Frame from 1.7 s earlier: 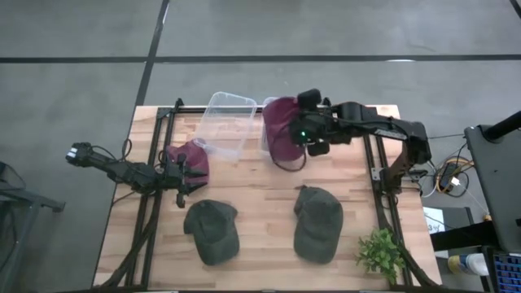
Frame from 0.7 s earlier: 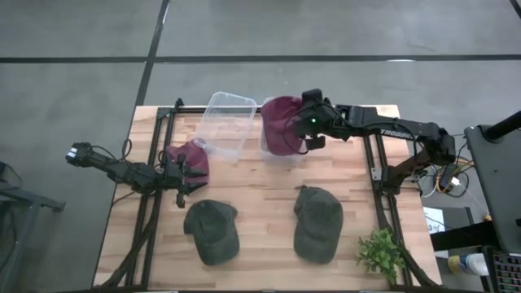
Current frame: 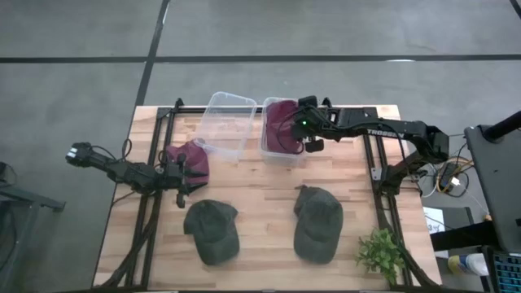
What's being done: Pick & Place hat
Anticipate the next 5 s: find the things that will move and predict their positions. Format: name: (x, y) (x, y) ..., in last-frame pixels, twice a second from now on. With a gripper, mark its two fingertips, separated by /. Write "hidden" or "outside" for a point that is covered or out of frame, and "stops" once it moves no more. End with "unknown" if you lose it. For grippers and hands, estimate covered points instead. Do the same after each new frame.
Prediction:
robot's left gripper: (207, 177)/(207, 184) (207, 177)/(207, 184) (207, 177)/(207, 184) (207, 176)/(207, 184) (207, 176)/(207, 184) (207, 177)/(207, 184) (207, 177)/(207, 184) (207, 176)/(207, 184) (207, 177)/(207, 184) (207, 177)/(207, 184) (201, 163)/(202, 172)
robot's right gripper: (299, 123)/(299, 123) (300, 127)/(300, 127) (299, 124)/(299, 122) (306, 116)/(306, 107) (296, 111)/(297, 100) (293, 122)/(296, 112) (288, 135)/(291, 126) (289, 133)/(291, 124) (291, 119)/(294, 109) (274, 135)/(276, 123) (255, 145)/(256, 133)

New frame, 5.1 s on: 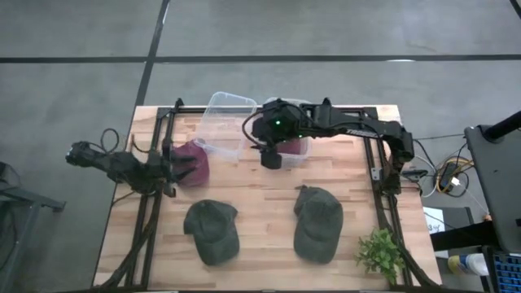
robot's left gripper: (199, 160)/(199, 168) (192, 149)/(193, 158) (188, 140)/(189, 150) (178, 123)/(180, 134) (202, 139)/(206, 148) (185, 161)/(189, 167) (175, 164)/(180, 170) (182, 156)/(187, 161) (184, 158)/(190, 163) (183, 162)/(195, 171) (181, 159)/(195, 164)
robot's right gripper: (251, 148)/(252, 136) (244, 164)/(242, 152) (251, 170)/(249, 158) (273, 164)/(272, 151) (293, 163)/(293, 150) stops

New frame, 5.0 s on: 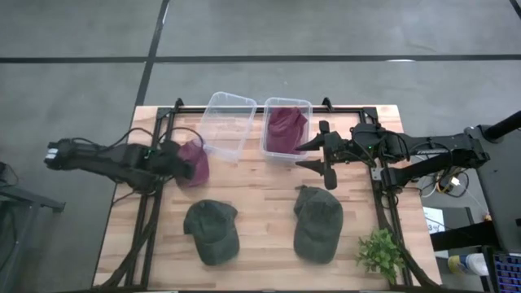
maroon cap: (189, 164) (189, 164) (189, 164) (189, 164) (190, 164) (189, 165) (188, 166) (186, 165) (186, 165) (181, 160) (172, 152)
robot's left gripper: (181, 159)/(195, 164) (183, 157)/(196, 164) (187, 158)/(198, 166) (189, 160)/(200, 168) (190, 158)/(201, 166) (185, 160)/(195, 170) (184, 163)/(194, 173) (186, 164)/(191, 167) (188, 165)/(188, 165) (185, 158)/(186, 158) (173, 147)/(173, 147)

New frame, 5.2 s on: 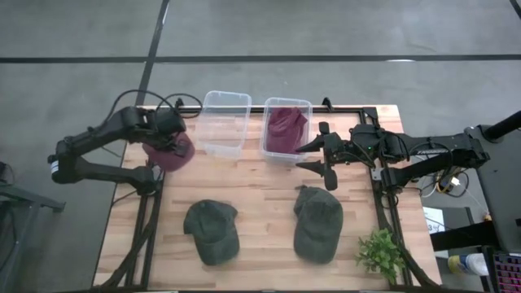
maroon cap: (168, 148) (205, 127) (253, 119) (278, 129) (278, 132) (280, 134) (280, 134) (282, 135) stops
robot's left gripper: (173, 143)/(173, 143) (206, 119)/(206, 119) (250, 122)/(250, 122) (268, 131)/(268, 131) (269, 134)/(269, 134) (274, 136)/(274, 136) (274, 136)/(274, 136) (275, 135)/(275, 135) (279, 138)/(279, 138) (279, 135)/(279, 135) (280, 132)/(280, 132)
robot's right gripper: (296, 164)/(295, 152) (296, 164)/(295, 152) (295, 158)/(295, 147) (295, 148)/(296, 137) (296, 141)/(298, 121) (289, 130)/(291, 108) (288, 125)/(287, 103) (290, 131)/(286, 108) (289, 127)/(286, 105) (293, 129)/(290, 109) (293, 125)/(291, 114)

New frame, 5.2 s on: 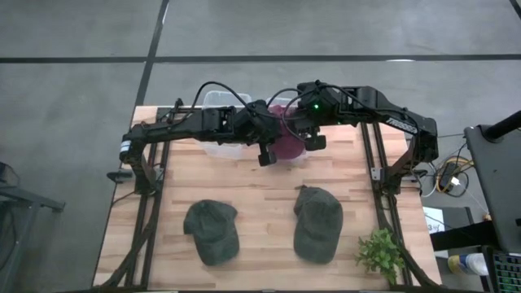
robot's left gripper: (280, 132)/(280, 132) (281, 131)/(281, 131) (281, 132)/(281, 132) (281, 130)/(281, 132) (280, 127)/(282, 135) (263, 108)/(267, 119) (231, 113)/(237, 122) (223, 124)/(229, 132) (225, 126)/(231, 134) stops
robot's right gripper: (293, 123)/(292, 116) (293, 118)/(293, 117) (293, 119)/(293, 117) (295, 113)/(295, 113) (295, 113)/(295, 113) (296, 115)/(296, 115) (289, 107)/(289, 107) (292, 120)/(292, 120) (297, 121)/(296, 119) (300, 126)/(300, 117) (288, 112)/(289, 104)

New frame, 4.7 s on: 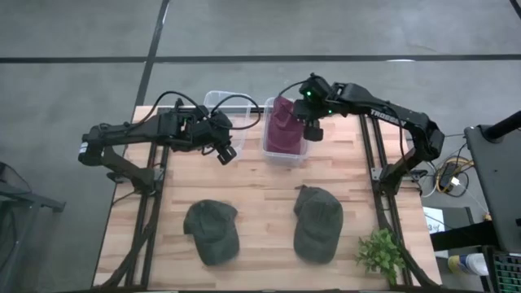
robot's left gripper: (226, 127)/(232, 135) (226, 126)/(231, 135) (226, 126)/(231, 135) (228, 127)/(234, 135) (229, 128)/(235, 136) (229, 128)/(234, 136) (218, 143)/(222, 151) (208, 161)/(213, 169) stops
robot's right gripper: (299, 122)/(300, 113) (283, 115)/(283, 111) (282, 128)/(282, 128) (282, 137)/(282, 137) (285, 125)/(285, 125) (294, 120)/(294, 120) (308, 138)/(308, 138) (315, 170)/(315, 170) (324, 192)/(324, 192) (334, 198)/(335, 195) (339, 203)/(342, 194)

